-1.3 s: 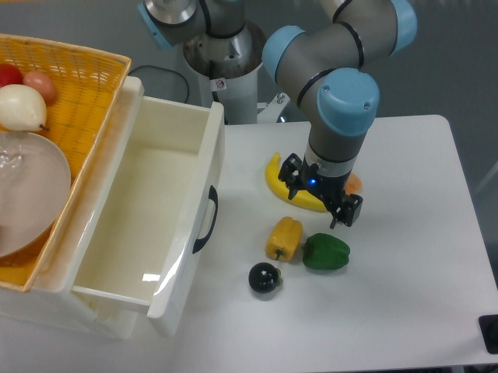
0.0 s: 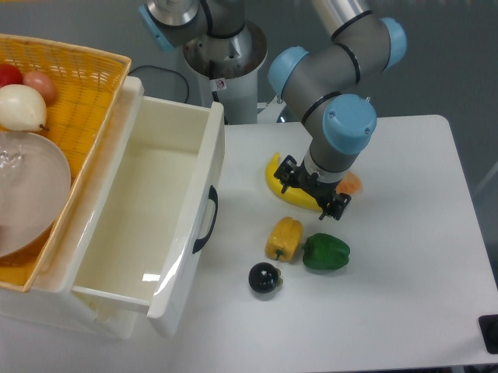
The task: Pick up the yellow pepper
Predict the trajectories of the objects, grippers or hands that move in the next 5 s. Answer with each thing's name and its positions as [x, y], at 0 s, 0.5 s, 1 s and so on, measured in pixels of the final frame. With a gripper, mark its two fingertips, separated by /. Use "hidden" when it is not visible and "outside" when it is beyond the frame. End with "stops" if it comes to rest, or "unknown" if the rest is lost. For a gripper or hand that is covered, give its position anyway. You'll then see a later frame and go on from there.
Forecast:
gripper: [322, 214]/[287, 190] [310, 217]/[276, 195] [298, 223]/[266, 200] [300, 240]/[267, 217] [309, 251]/[275, 228] [304, 254]/[272, 228] [303, 266]/[283, 230] [298, 258]/[283, 221] [291, 260]/[276, 224] [286, 249]/[284, 243] [290, 243]/[288, 239]

